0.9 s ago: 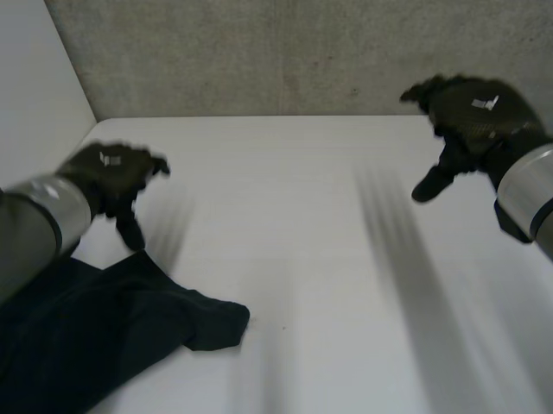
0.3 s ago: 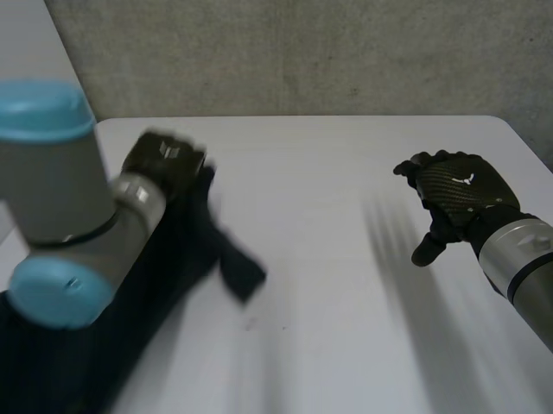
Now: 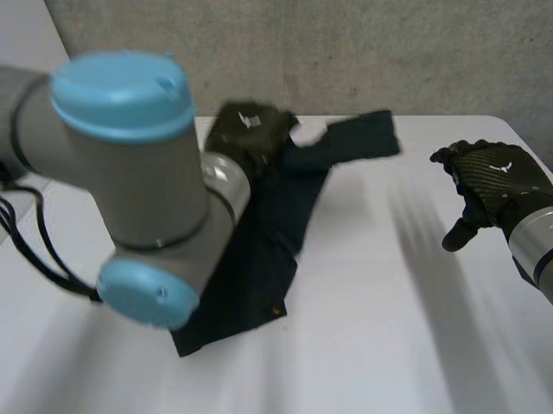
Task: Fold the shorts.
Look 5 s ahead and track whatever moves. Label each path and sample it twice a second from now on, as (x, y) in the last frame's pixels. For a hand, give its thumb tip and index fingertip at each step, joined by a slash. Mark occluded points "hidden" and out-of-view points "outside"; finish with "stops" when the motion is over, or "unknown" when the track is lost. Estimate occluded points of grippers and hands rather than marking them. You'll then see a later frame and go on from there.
dark green shorts: (253, 233) (262, 246) (262, 246) (259, 250) (246, 252) (241, 258) (246, 269) (247, 275) (259, 264) (283, 252) (278, 272)
left robot hand: (279, 155)/(296, 122) (194, 268)/(214, 179) (185, 273)/(208, 199) (170, 267)/(191, 230) (212, 271)/(219, 237) (230, 281)/(233, 238) (207, 291)/(218, 246) (193, 302)/(210, 257) (219, 302)/(227, 269) (223, 292)/(227, 262) (189, 284)/(201, 255)
right robot hand: (448, 246)/(431, 159) (443, 248)/(426, 160) (349, 323)/(330, 226) (334, 297)/(316, 220) (295, 249)/(264, 184) (291, 251)/(256, 191) (322, 296)/(295, 239) (340, 309)/(321, 267) (351, 268)/(335, 228) (385, 234)/(369, 194) (387, 262)/(372, 235)

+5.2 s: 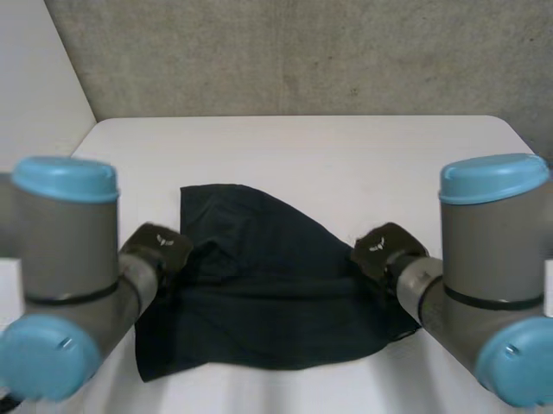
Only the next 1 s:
dark green shorts: (264, 289) (268, 22) (274, 191)
left robot hand: (177, 283)/(192, 259) outside (185, 273)/(194, 243)

